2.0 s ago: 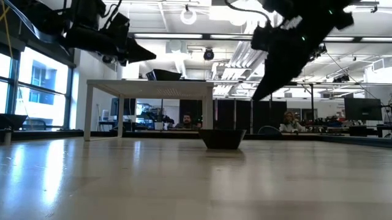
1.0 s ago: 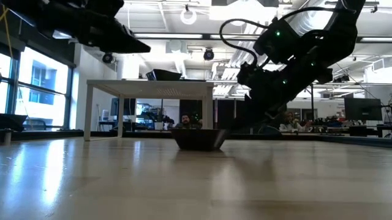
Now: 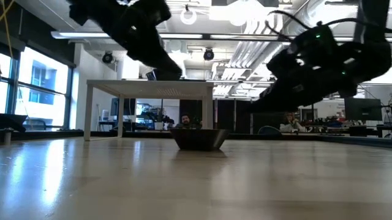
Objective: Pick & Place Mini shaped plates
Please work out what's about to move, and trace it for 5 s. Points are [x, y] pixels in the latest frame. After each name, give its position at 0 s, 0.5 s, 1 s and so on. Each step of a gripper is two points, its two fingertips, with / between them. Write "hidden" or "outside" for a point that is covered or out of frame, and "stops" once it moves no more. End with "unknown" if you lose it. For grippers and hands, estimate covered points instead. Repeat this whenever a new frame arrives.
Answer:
black angular mini bowl: [200, 139] [200, 139] [200, 139] [200, 139] [200, 139] [200, 139] [200, 139] [200, 139] [200, 139] [204, 136] [211, 95]
robot's left gripper: [180, 72]/[180, 72] [194, 101]/[191, 101] [200, 110]/[197, 111] [199, 112]/[196, 113] [203, 109]/[201, 110] [202, 110]/[200, 110] [203, 109]/[202, 109] [204, 108]/[202, 109] [196, 136]/[192, 140] [197, 131]/[197, 131] [205, 87]/[204, 87]
robot's right gripper: [244, 111]/[244, 111] [262, 90]/[262, 90] [264, 89]/[264, 89] [263, 88]/[263, 88] [263, 88]/[263, 88] [263, 88]/[263, 88] [263, 88]/[263, 88] [263, 88]/[263, 88] [264, 90]/[264, 90] stops

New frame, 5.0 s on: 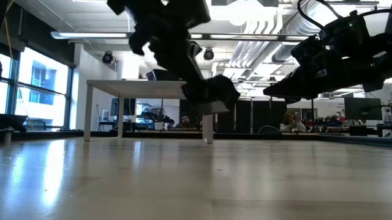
black angular mini bowl: [211, 95] [205, 48] [189, 47] [173, 47] [159, 51] [162, 67] [164, 70] [165, 73] stops
robot's left gripper: [205, 87]/[204, 87] [199, 42]/[199, 42] [170, 21]/[170, 22] [154, 38]/[154, 38] [152, 49]/[152, 49] [152, 63]/[152, 63] [155, 64]/[154, 64] [161, 60]/[156, 63] [158, 60]/[157, 60] [147, 52]/[147, 52] [67, 78]/[67, 78]

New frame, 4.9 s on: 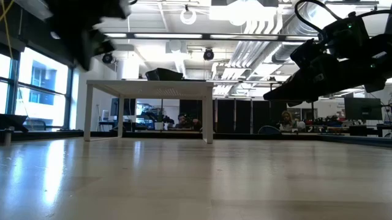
black shallow round dish: hidden hidden hidden hidden hidden [175, 96] [189, 114] [194, 128] [198, 133] [203, 138] [205, 141]
robot's left gripper: [92, 67]/[92, 67] outside outside outside outside [170, 91]/[170, 91] [159, 107]/[159, 107] [179, 134]/[180, 134] [178, 137]/[184, 131] [176, 111]/[180, 106] [152, 33]/[152, 32]
robot's right gripper: [264, 97]/[264, 97] [265, 99]/[265, 99] [265, 99]/[265, 99] [265, 99]/[265, 99] [265, 100]/[265, 100] [265, 100]/[265, 100] [265, 100]/[265, 100] [267, 102]/[267, 102] [267, 103]/[267, 103] [267, 103]/[267, 103] [246, 95]/[246, 95]

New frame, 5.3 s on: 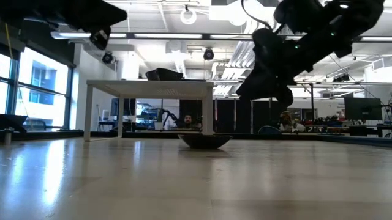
black shallow round dish: [205, 141] [205, 141] [201, 138] [199, 113] [199, 77] [199, 59] [196, 69] [194, 79] hidden hidden hidden
robot's left gripper: [129, 15]/[129, 15] [108, 24]/[108, 24] [115, 45]/[115, 45] [114, 44]/[114, 44] [108, 42]/[108, 42] [108, 50]/[108, 50] [108, 48]/[108, 48] [108, 50]/[108, 50] [108, 52]/[108, 52] [107, 63]/[107, 63] [109, 66]/[109, 66]
robot's right gripper: [238, 94]/[240, 99] [225, 121]/[229, 126] [220, 138]/[221, 140] [212, 94]/[213, 94] [215, 40]/[215, 40] [201, 63]/[201, 64] [199, 76]/[199, 77] [196, 76]/[198, 78] [201, 65]/[201, 65] [221, 61]/[221, 61] [275, 64]/[275, 64]

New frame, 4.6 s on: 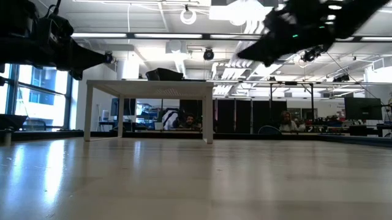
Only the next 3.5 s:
robot's left gripper: [107, 63]/[107, 63] [109, 67]/[109, 67] [109, 71]/[109, 71] stops
robot's right gripper: [234, 58]/[234, 59] [281, 64]/[281, 64] [296, 67]/[296, 67] [297, 68]/[297, 68] stops

